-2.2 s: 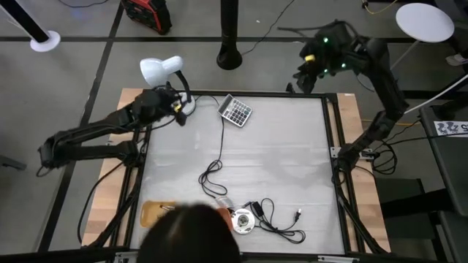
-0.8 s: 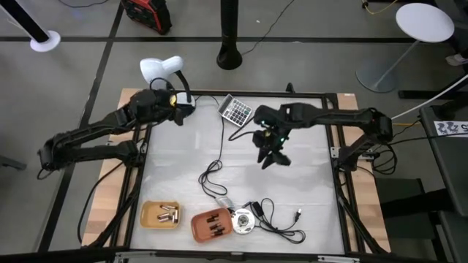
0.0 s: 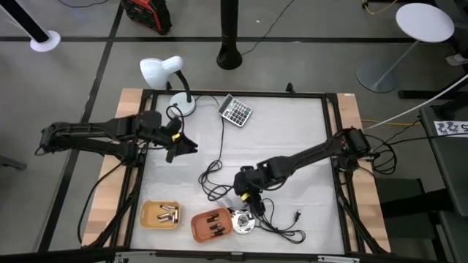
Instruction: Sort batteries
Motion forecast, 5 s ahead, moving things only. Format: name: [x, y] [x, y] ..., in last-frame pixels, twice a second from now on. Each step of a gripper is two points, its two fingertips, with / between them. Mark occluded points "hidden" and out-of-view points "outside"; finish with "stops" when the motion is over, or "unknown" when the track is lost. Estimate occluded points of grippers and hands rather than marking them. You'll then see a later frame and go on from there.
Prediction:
robot's left gripper: [197, 146]/[197, 150] [196, 154]/[196, 158] [196, 155]/[196, 159] [194, 156]/[194, 160] [195, 156]/[194, 160] [195, 156]/[194, 160] [195, 156]/[194, 160] [195, 156]/[194, 160] [191, 158]/[190, 162] [180, 158]/[177, 162] [156, 148]/[151, 153]
robot's right gripper: [243, 200]/[241, 193] [248, 205]/[247, 199] [248, 204]/[247, 197] [246, 202]/[245, 198] [245, 202]/[245, 201] [236, 201]/[236, 201] [226, 203]/[226, 203] [212, 227]/[212, 226] [211, 230]/[210, 225] [207, 229]/[206, 222] [208, 204]/[207, 198]

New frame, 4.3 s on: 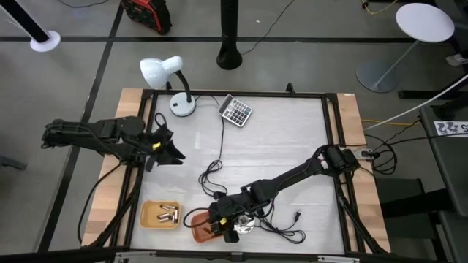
robot's left gripper: [186, 158]/[184, 162] [168, 153]/[164, 158] [140, 143]/[134, 148] [150, 147]/[146, 153] [168, 150]/[165, 157] [180, 154]/[177, 160] [181, 155]/[178, 160] [183, 157]/[181, 163] stops
robot's right gripper: [211, 230]/[210, 224] [203, 218]/[202, 211] [223, 181]/[223, 174] [270, 135]/[271, 127] [318, 107]/[320, 99] [312, 124]/[314, 118] [315, 136]/[315, 131] [311, 137]/[312, 133] [306, 140]/[307, 137] [307, 138]/[309, 135] [308, 136]/[310, 133]

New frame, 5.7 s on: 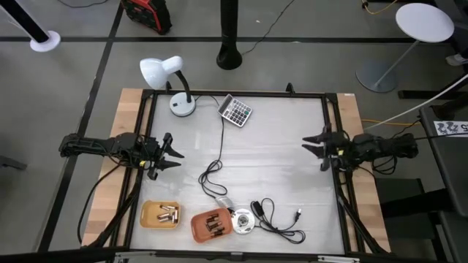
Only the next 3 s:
robot's right gripper: [303, 144]/[303, 139] [294, 149]/[295, 144] stops

